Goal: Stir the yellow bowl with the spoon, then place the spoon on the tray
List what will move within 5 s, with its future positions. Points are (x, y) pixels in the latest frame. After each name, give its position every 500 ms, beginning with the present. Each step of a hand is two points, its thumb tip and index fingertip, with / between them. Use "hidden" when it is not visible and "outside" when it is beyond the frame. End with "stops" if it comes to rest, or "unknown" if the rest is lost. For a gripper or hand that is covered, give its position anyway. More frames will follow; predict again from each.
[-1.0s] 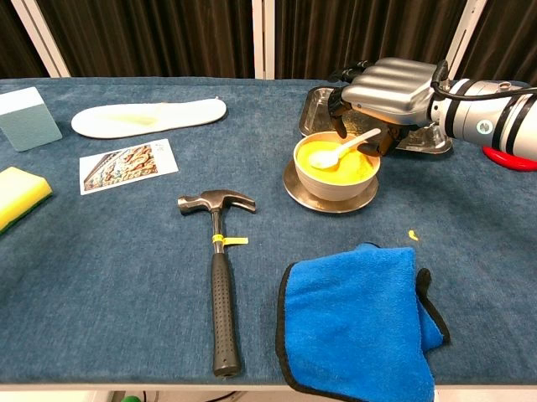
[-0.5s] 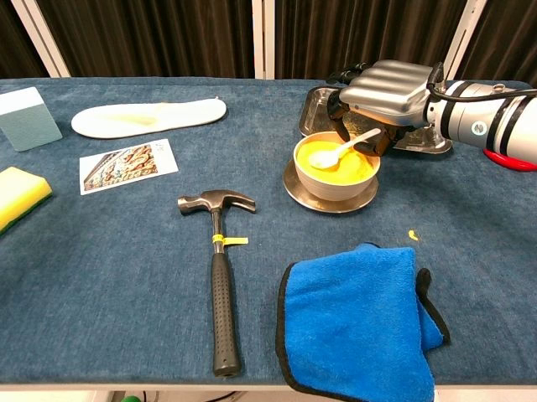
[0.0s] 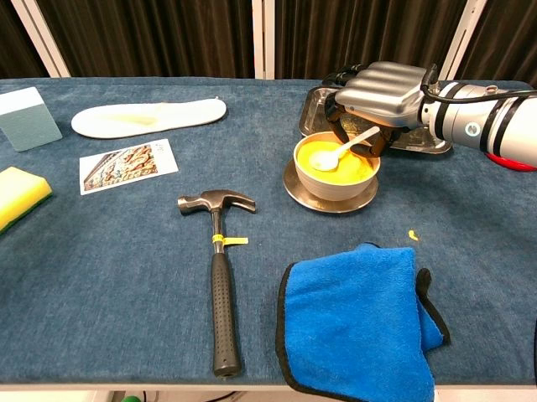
white plastic spoon: (342, 150) (358, 126) (357, 122) (338, 140) (338, 139) (356, 112) (350, 111) (339, 123) (333, 137) (342, 137) (351, 104)
silver robot hand: (354, 149)/(347, 142) (390, 125)/(361, 111) (373, 106)/(353, 96) (352, 130)/(333, 122) (358, 134)/(339, 125) (383, 112)/(358, 99) (365, 97)/(345, 87) (349, 106)/(333, 98) (347, 121)/(330, 113) (368, 130)/(346, 118) (384, 109)/(358, 95)

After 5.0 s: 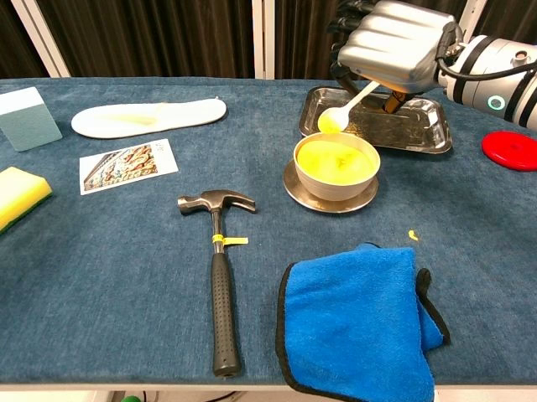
white plastic spoon: (351, 104) (333, 99) (329, 89) (336, 86) (339, 90) (341, 93) (348, 99) (358, 92) (375, 86) (376, 116) (372, 131)
silver robot hand: (384, 109)/(358, 95) (346, 85)/(329, 76) (338, 71)/(323, 67) (345, 71)/(330, 66) (347, 75)/(332, 70) (351, 78)/(336, 72) (363, 86)/(347, 77) (382, 87)/(364, 72) (404, 90)/(386, 73) (398, 118)/(387, 107) (403, 117)/(385, 100)

